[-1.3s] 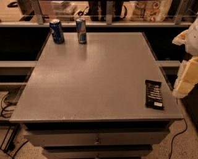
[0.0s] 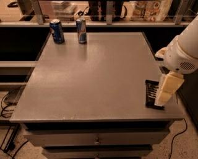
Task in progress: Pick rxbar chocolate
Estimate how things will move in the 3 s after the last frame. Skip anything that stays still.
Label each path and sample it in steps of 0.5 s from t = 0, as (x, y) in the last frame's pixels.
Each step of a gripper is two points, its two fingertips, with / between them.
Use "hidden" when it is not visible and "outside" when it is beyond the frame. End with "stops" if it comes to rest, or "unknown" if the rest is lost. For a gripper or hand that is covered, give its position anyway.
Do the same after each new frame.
black chocolate RXBAR: (154, 95) (154, 95) (154, 95) (154, 95) (154, 97) (155, 94) (157, 79)
robot gripper: (159, 104)/(156, 55) (157, 108)/(154, 64) (154, 112)/(151, 73) (153, 114)/(150, 81) (152, 110)/(149, 89) (152, 103)/(149, 90) (153, 88)/(150, 78)

